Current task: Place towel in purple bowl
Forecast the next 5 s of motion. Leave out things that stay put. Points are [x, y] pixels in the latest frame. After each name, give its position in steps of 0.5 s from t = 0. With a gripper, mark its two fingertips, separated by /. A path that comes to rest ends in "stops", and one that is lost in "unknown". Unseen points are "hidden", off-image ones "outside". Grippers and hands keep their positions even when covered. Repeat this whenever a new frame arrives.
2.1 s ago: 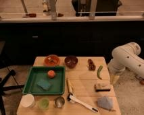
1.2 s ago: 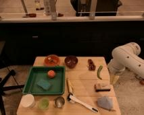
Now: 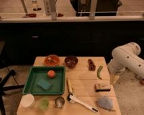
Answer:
robot's right gripper: [111, 85]/[106, 68] [111, 85]/[106, 68] [114, 88]/[110, 71] [112, 94]/[110, 77] [111, 99]/[107, 81] [111, 100]/[107, 82] [109, 103]/[104, 85] [108, 107]/[104, 89] [106, 110]/[102, 91] [105, 111]/[101, 93] [106, 112]/[102, 93]

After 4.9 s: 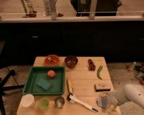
gray-blue towel: [105, 103] [105, 103] [104, 103] [104, 104] [104, 106] [104, 100] [104, 94] [99, 85] [98, 82] [96, 80] [90, 75]
robot's right gripper: [105, 112]/[102, 93] [106, 112]/[102, 94] [106, 111]/[102, 96] [104, 105]/[103, 101] [105, 103]/[105, 102] [107, 98]/[107, 97] [106, 92]/[105, 91] [100, 82]/[99, 81] [98, 80]/[98, 79] [97, 79]/[97, 78] [90, 72]/[90, 71]

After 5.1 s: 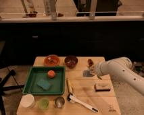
gray-blue towel: [89, 73] [85, 71] [82, 68] [78, 66] [77, 65] [73, 61] [72, 59] [71, 58] [70, 58] [68, 58] [68, 58]
robot's right gripper: [89, 71]/[89, 70] [86, 68]/[86, 67] [81, 64]/[81, 63] [79, 64]/[79, 63] [78, 63]/[78, 62] [76, 60]/[76, 59] [74, 58]/[74, 57] [72, 56]/[72, 55] [70, 57]/[70, 56] [68, 56]/[68, 55] [69, 57]/[69, 56]

